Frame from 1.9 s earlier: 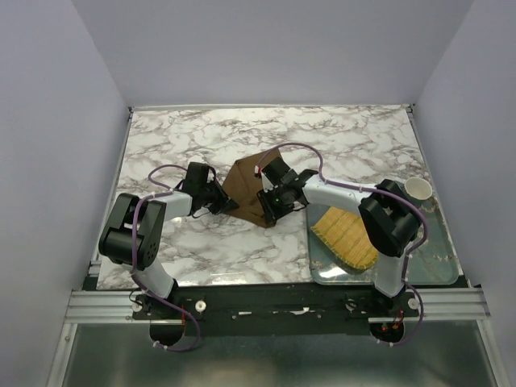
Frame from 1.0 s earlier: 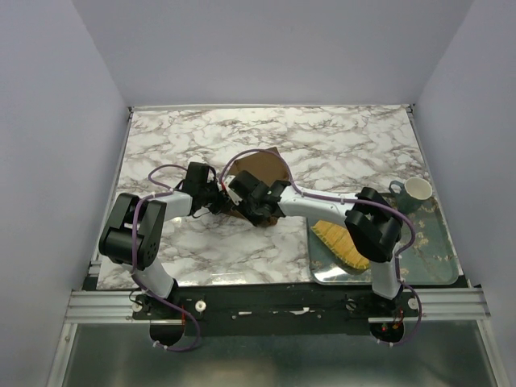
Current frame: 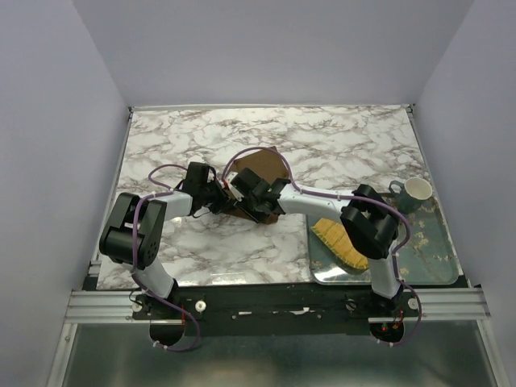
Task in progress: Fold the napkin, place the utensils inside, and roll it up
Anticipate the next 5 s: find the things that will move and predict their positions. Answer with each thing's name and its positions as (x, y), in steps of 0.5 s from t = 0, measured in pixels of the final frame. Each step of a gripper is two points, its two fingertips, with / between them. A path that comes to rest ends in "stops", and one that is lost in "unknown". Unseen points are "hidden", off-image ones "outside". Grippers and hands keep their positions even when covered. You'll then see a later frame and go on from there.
robot's right gripper: (254, 216)/(259, 209) (252, 219)/(258, 211) (256, 210)/(256, 210) (257, 209)/(257, 209) (251, 209)/(251, 209) (249, 211)/(249, 211) (249, 211)/(249, 211) (248, 212)/(248, 212) (249, 211)/(250, 211) (255, 203)/(261, 200) (265, 212)/(265, 212)

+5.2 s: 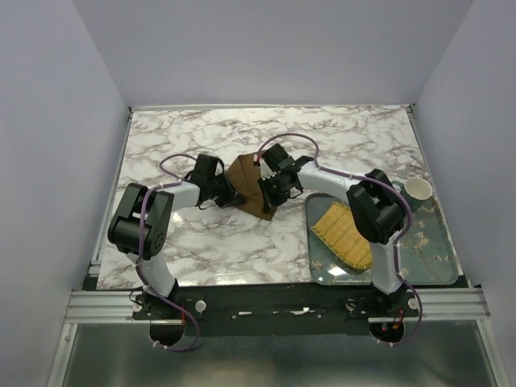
robot's left gripper: (243, 200)/(243, 200) (243, 200)/(243, 200) (243, 200)/(243, 200) (231, 197)/(234, 195) (212, 198)/(212, 198) (216, 195)/(216, 195) (221, 189)/(221, 189) (226, 187)/(227, 186) (230, 188)/(231, 187) stops
robot's right gripper: (267, 210)/(267, 210) (255, 197)/(256, 196) (249, 205)/(249, 205) (249, 206)/(249, 206) (249, 206)/(249, 206) (249, 206)/(249, 206) (248, 206)/(248, 206) (248, 206)/(248, 206) (248, 206)/(248, 206) (250, 203)/(251, 203) (242, 203)/(256, 194)

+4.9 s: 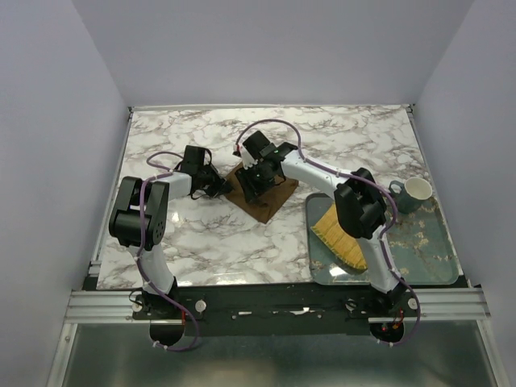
brown cloth napkin: (262, 186) (262, 186) (264, 185) (264, 185) (264, 185) (264, 185) (264, 185) (259, 187) (253, 193) (256, 198) (257, 198)
robot's left gripper: (232, 189)/(232, 189) (232, 189)/(232, 189) (232, 189)/(232, 189) (232, 189)/(232, 189) (232, 189)/(232, 189) (232, 189)/(232, 189) (231, 189)/(231, 189) (223, 189)/(228, 185) (209, 203)/(221, 195) (221, 217)/(233, 207) (224, 209)/(229, 205)
robot's right gripper: (246, 202)/(257, 196) (241, 199)/(249, 193) (245, 212)/(253, 203) (244, 205)/(248, 201) (244, 213)/(248, 207) (248, 214)/(254, 205) (250, 211)/(253, 208) (246, 212)/(247, 211) (245, 219)/(246, 219) (245, 223)/(246, 223) (245, 223)/(246, 223)

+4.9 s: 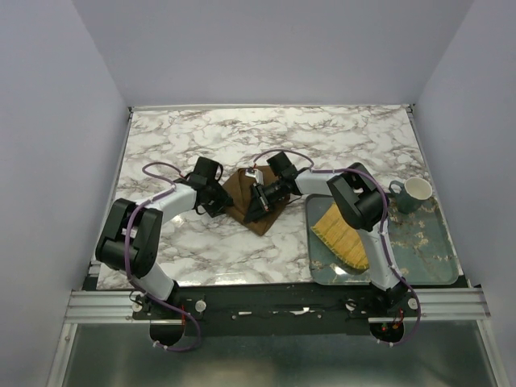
brown cloth napkin: (256, 198) (259, 198) (262, 202) (262, 202) (261, 204) (259, 203) (257, 206) (258, 210) (259, 212) (261, 214) (263, 218)
robot's left gripper: (223, 211)/(230, 204) (225, 207)/(230, 203) (227, 212)/(232, 208) (227, 217)/(232, 213) (228, 219)/(232, 215) (227, 221)/(231, 217) (226, 219)/(229, 217) (214, 223)/(233, 211) (221, 232)/(234, 221) (228, 221)/(233, 216) (234, 216)/(234, 216)
robot's right gripper: (245, 223)/(246, 223) (247, 221)/(248, 221) (244, 221)/(254, 215) (239, 219)/(251, 211) (235, 230)/(246, 222) (237, 226)/(243, 222) (236, 227)/(236, 227) (243, 232)/(243, 232) stops

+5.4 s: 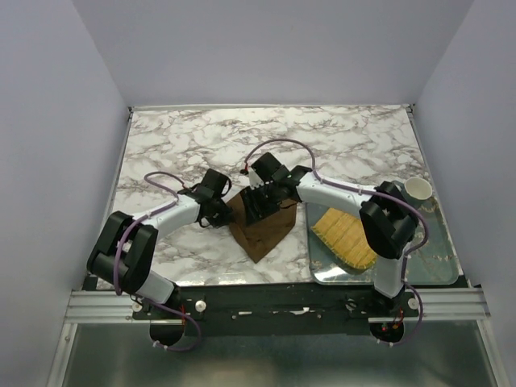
robot's left gripper: (230, 221)/(230, 221) (229, 222)/(229, 222) (229, 222)/(229, 222) (228, 223)/(228, 223) (226, 223)/(226, 223) (209, 223)/(229, 212) (217, 230)/(235, 218) (223, 225)/(228, 221) (227, 221)/(227, 221) stops
robot's right gripper: (247, 225)/(257, 219) (239, 245)/(252, 233) (233, 245)/(244, 232) (234, 244)/(241, 236) (238, 238)/(239, 237) (237, 231)/(237, 230) (240, 236)/(240, 236) (240, 235)/(240, 236) (242, 231)/(247, 230) (234, 242)/(249, 230) (235, 245)/(247, 229)

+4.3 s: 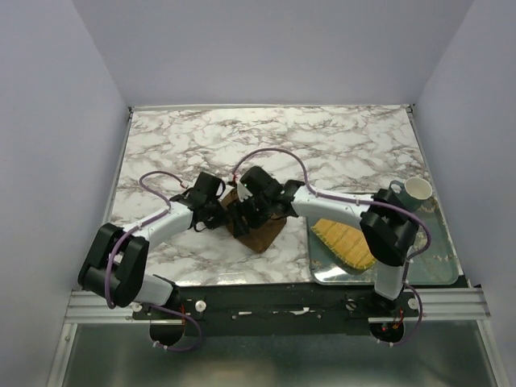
robot's left gripper: (227, 221)/(227, 221) (228, 221)/(228, 221) (229, 221)/(229, 221) (227, 222)/(227, 222) (210, 220)/(228, 209) (216, 227)/(234, 215) (225, 218)/(225, 218) (225, 219)/(225, 219) (225, 220)/(225, 220) (218, 225)/(229, 217) (214, 231)/(231, 220)

